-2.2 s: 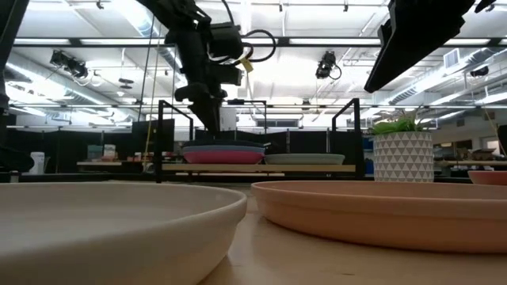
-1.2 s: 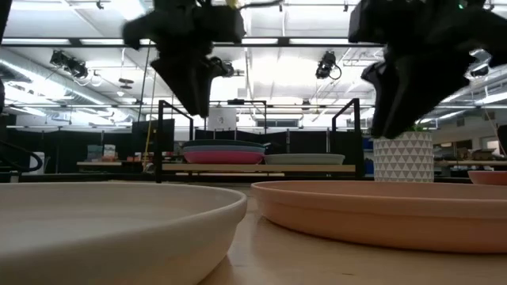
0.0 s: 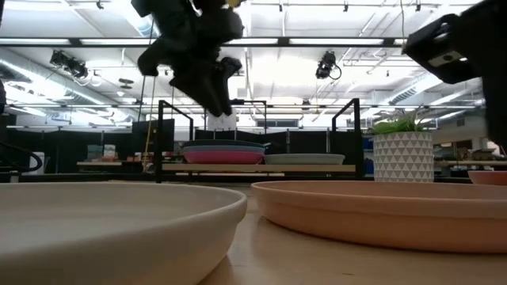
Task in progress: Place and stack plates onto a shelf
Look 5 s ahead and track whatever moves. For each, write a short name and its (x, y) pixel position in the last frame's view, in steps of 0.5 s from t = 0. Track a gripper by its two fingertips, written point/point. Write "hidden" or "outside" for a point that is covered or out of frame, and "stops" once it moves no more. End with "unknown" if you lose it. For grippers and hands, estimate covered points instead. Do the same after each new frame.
orange plate: (412, 214) (409, 207) (365, 167) (295, 108) (291, 130) (306, 146) (306, 150) stops
robot's left gripper: (230, 113)/(220, 114) (229, 85)/(219, 85) (228, 60)/(218, 56) (215, 35)/(203, 25) (205, 28)/(196, 11) (201, 29)/(193, 12) (199, 32)/(191, 15) (198, 34)/(188, 18) (200, 36)/(188, 23) stops
robot's right gripper: outside/(505, 143) outside (466, 162)/(459, 160) (331, 113)/(330, 113) (306, 128)/(305, 127) (314, 146)/(313, 146) (307, 144)/(306, 142) (308, 140)/(306, 137) (305, 142)/(304, 140) (299, 139)/(298, 139) (303, 144)/(303, 142)

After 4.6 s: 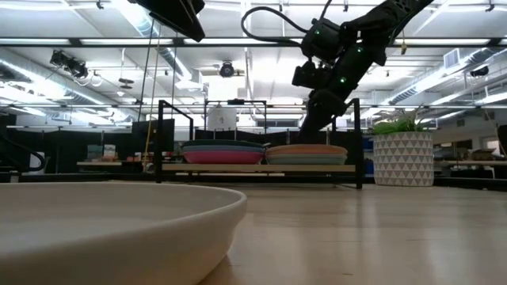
beige plate: (87, 231) (87, 231) (87, 231) (87, 231) (88, 231) (94, 231) (119, 218) (157, 175) (201, 139) (263, 124) (290, 103)
robot's left gripper: (201, 36)/(188, 24) (200, 36)/(188, 25) (146, 71)/(123, 57) outside outside outside outside outside (155, 137)/(153, 138) (229, 123)/(228, 124) (273, 90)/(272, 90)
robot's right gripper: (298, 139)/(297, 138) (300, 139)/(300, 138) (306, 135)/(303, 136) (304, 128)/(302, 126) (270, 99)/(269, 96) (268, 103)/(268, 101) (269, 105)/(269, 103) (281, 83)/(280, 83) (312, 84)/(310, 86) (346, 89)/(343, 93) (360, 67)/(357, 72)

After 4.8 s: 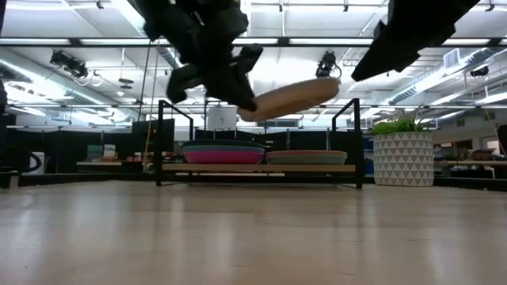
beige plate: (288, 100) (294, 108) (301, 125) (308, 144) (307, 149) (306, 151) stops
robot's left gripper: (257, 108)/(256, 108) (286, 101)/(285, 102) (296, 130)/(296, 131) (298, 134)/(296, 138) (293, 125)/(292, 129) (290, 144)/(289, 147) (289, 125)/(287, 127) (261, 142)/(254, 143) (243, 144)/(232, 145) (245, 139)/(233, 143) (283, 125)/(266, 135)
robot's right gripper: (359, 74)/(356, 79) (359, 68)/(357, 73) (361, 68)/(358, 72) (361, 68)/(358, 73) (361, 70)/(358, 74) (359, 67)/(357, 71) (363, 72)/(360, 75) (485, 135)/(469, 137) outside/(491, 161) outside (474, 178)/(474, 178)

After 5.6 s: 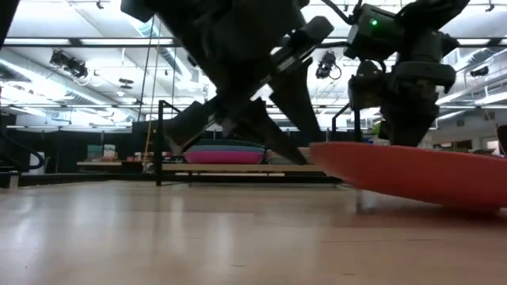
red plate: (426, 174) (420, 140) (390, 138) (308, 117) (252, 113) (236, 129) (230, 139) (224, 143) stops
robot's left gripper: (322, 139)/(306, 156) (323, 155)/(315, 162) (312, 165)/(307, 169) (251, 124)/(249, 126) (228, 114)/(227, 116) (221, 129)/(220, 130) (220, 119)/(214, 125) (242, 112)/(243, 117) (242, 117)/(238, 119) (161, 110)/(152, 104) (19, 68)/(4, 49)
robot's right gripper: (397, 168)/(397, 168) (386, 163)/(386, 164) (369, 130)/(367, 137) (380, 63)/(378, 71) (397, 63)/(394, 71) (402, 66)/(398, 73) (401, 65)/(397, 72) (397, 64)/(393, 71) (393, 73)/(387, 79) (359, 34)/(352, 37) (327, 45)/(324, 45)

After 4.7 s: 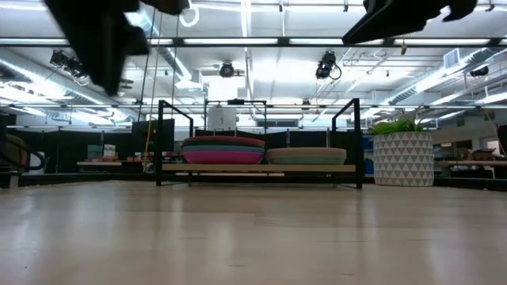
peach plate: hidden hidden hidden hidden hidden (20, 167) (106, 147) (192, 127) (268, 111) (296, 109) (304, 119)
robot's left gripper: (113, 95)/(100, 83) outside outside outside outside outside (75, 93)/(70, 93) (162, 107)/(161, 107) (232, 116)/(231, 116) (272, 113)/(272, 113) (285, 128)/(285, 128)
robot's right gripper: (350, 41)/(344, 42) (311, 36)/(309, 35) (281, 47)/(281, 46) (265, 50)/(266, 47) (265, 50)/(266, 47) (268, 62)/(268, 59) (287, 90)/(285, 89) (328, 104)/(323, 105) (370, 94)/(362, 99) (398, 65)/(389, 74) (398, 63)/(389, 71)

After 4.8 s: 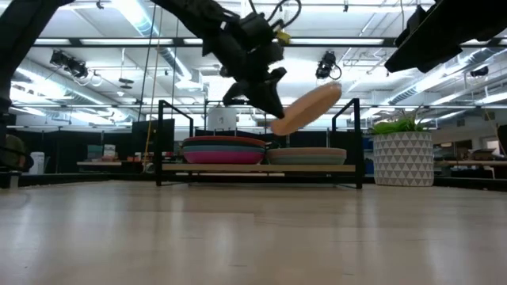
peach plate: (307, 108) (300, 134) (304, 147) stops
robot's left gripper: (283, 116)/(283, 116) (280, 141)/(279, 142) (282, 140)/(278, 143) (290, 130)/(288, 132) (297, 141)/(297, 142) (294, 105)/(294, 106) (272, 110)/(272, 110) (230, 86)/(229, 86) (190, 71)/(190, 71) (154, 72)/(154, 72) (137, 65)/(136, 65)
robot's right gripper: (398, 60)/(389, 69) (397, 63)/(389, 71) (396, 65)/(388, 72) (397, 68)/(389, 75) (396, 67)/(388, 74) (390, 74)/(384, 77) (383, 78)/(383, 78) (384, 65)/(384, 65) (387, 44)/(387, 45) (393, 60)/(393, 61) (397, 62)/(397, 62)

